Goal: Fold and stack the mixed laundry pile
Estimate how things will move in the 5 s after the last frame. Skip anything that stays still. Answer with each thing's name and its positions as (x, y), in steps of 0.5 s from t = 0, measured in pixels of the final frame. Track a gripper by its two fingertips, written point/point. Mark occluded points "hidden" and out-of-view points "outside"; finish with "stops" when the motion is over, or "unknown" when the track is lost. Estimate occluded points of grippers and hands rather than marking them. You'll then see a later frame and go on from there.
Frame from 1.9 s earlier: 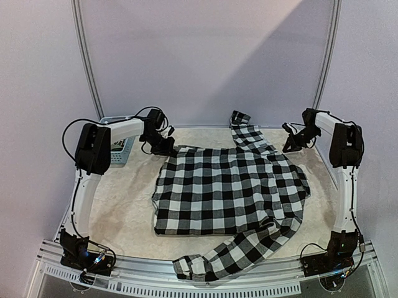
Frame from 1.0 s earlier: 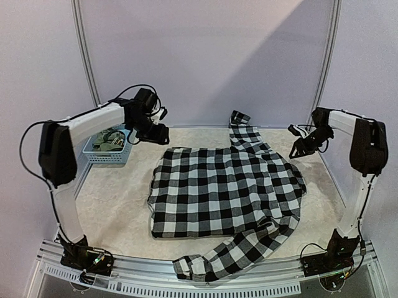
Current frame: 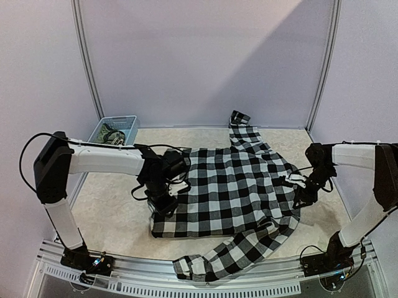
black and white checked shirt: (229, 199) (228, 192) (228, 191) (228, 191) (228, 191) (228, 191) (228, 191) (228, 191) (228, 191) (227, 187) (226, 183)
robot's left gripper: (164, 209)/(171, 217) (155, 199)/(163, 206) (160, 176)/(170, 186) (159, 206)/(165, 217) (176, 215)/(180, 231) (192, 259)/(190, 278) (196, 258)/(193, 277) (197, 269)/(193, 287) (198, 273)/(197, 275) (209, 187)/(209, 187) (221, 146)/(222, 146)
robot's right gripper: (294, 207)/(295, 201) (296, 208)/(297, 201) (298, 197)/(301, 187) (298, 229)/(297, 219) (293, 230)/(290, 219) (291, 229)/(288, 218) (292, 227)/(289, 216) (290, 224)/(288, 213) (290, 223)/(288, 212) (291, 213)/(291, 202) (293, 211)/(293, 200)

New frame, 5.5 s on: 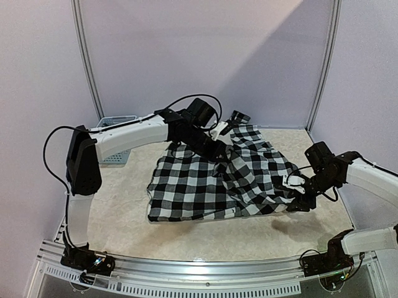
black and white checked shirt: (224, 178) (224, 178) (224, 177) (224, 177) (225, 180) (226, 183) (226, 184) (226, 185) (226, 191) stops
robot's left gripper: (226, 159)/(226, 160) (246, 150)/(247, 150) (249, 158)/(249, 158) (277, 170)/(277, 171) (256, 203)/(257, 204) (221, 216)/(221, 217) (218, 212)/(218, 212) (212, 212)/(212, 212) (159, 212)/(167, 223) (148, 212)/(152, 224) (155, 218)/(156, 226)
robot's right gripper: (288, 210)/(289, 197) (273, 186)/(275, 170) (280, 202)/(278, 183) (296, 219)/(289, 199) (295, 230)/(291, 211) (293, 233)/(290, 217) (286, 218)/(285, 209) (285, 221)/(285, 221) (286, 225)/(286, 224) stops

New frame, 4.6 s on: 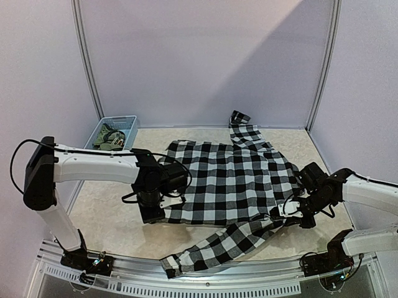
black and white checked shirt: (226, 191) (226, 191) (227, 189) (233, 183) (236, 180) stops
robot's left gripper: (150, 212)/(154, 223) (155, 220)/(155, 223) (155, 207)/(155, 207) (158, 172)/(158, 172) (165, 167)/(165, 167) (166, 174)/(166, 174) (161, 177)/(162, 179) (154, 155)/(165, 166) (172, 176)/(187, 186) (176, 184)/(189, 190) (165, 182)/(175, 186)
robot's right gripper: (286, 225)/(286, 225) (286, 226)/(286, 226) (286, 203)/(286, 203) (286, 167)/(286, 167) (279, 163)/(279, 163) (281, 174)/(281, 174) (281, 177)/(281, 177) (286, 168)/(293, 161) (273, 232)/(268, 216) (260, 244)/(253, 230) (284, 185)/(284, 182)

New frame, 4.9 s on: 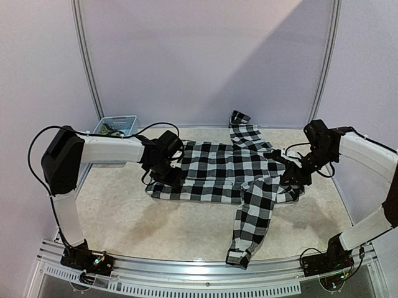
black and white checked shirt: (236, 181) (235, 181) (232, 184) (226, 191) (224, 196) (224, 196) (224, 195) (224, 192) (224, 189) stops
robot's left gripper: (169, 181)/(179, 184) (161, 188)/(172, 191) (159, 192)/(167, 194) (147, 207)/(156, 209) (142, 202)/(155, 207) (175, 204)/(186, 217) (156, 206)/(170, 214) (148, 191)/(163, 200) (151, 191)/(165, 201) (174, 188)/(185, 205) (203, 186)/(205, 206)
robot's right gripper: (281, 185)/(281, 180) (286, 194)/(286, 193) (286, 197)/(287, 195) (282, 208)/(283, 206) (288, 220)/(289, 212) (283, 225)/(280, 205) (262, 262)/(246, 243) (245, 259)/(238, 252) (231, 196)/(230, 195) (219, 172)/(219, 172) (218, 180)/(218, 179)

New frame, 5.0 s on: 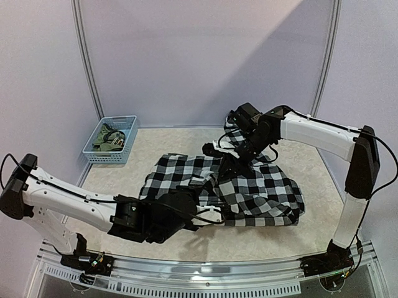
robot's left gripper: (202, 186)/(205, 207) (210, 191)/(208, 205) (206, 189)/(202, 204) (211, 180)/(208, 191) (205, 181)/(204, 186) (205, 135)/(205, 136) (200, 149)/(200, 149) (182, 178)/(182, 181) (174, 187)/(173, 190) (173, 181)/(172, 181) (169, 136)/(174, 148)
robot's right gripper: (218, 179)/(218, 178) (219, 183)/(218, 182) (218, 181)/(218, 181) (219, 182)/(218, 181) (219, 182)/(219, 181) (250, 176)/(249, 165) (271, 198)/(273, 185) (268, 189)/(270, 178) (265, 199)/(267, 189) (266, 200)/(268, 191) (261, 183)/(263, 172)

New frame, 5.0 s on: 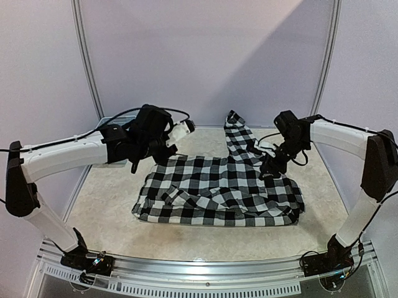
robot's left gripper: (167, 135)/(173, 146) (140, 180)/(154, 176) (126, 185)/(140, 173) (122, 185)/(135, 174) (118, 186)/(132, 175) (117, 184)/(131, 174) (116, 184)/(130, 174) (106, 184)/(119, 173) (133, 180)/(146, 177) (177, 159)/(189, 160) (159, 147)/(173, 146)
robot's right gripper: (259, 180)/(262, 169) (224, 173)/(226, 166) (186, 189)/(191, 183) (183, 198)/(187, 195) (178, 199)/(181, 196) (182, 194)/(182, 193) (181, 157)/(181, 156) (159, 199)/(168, 185) (214, 165)/(220, 157) (271, 155)/(279, 150) (276, 157)/(285, 154)

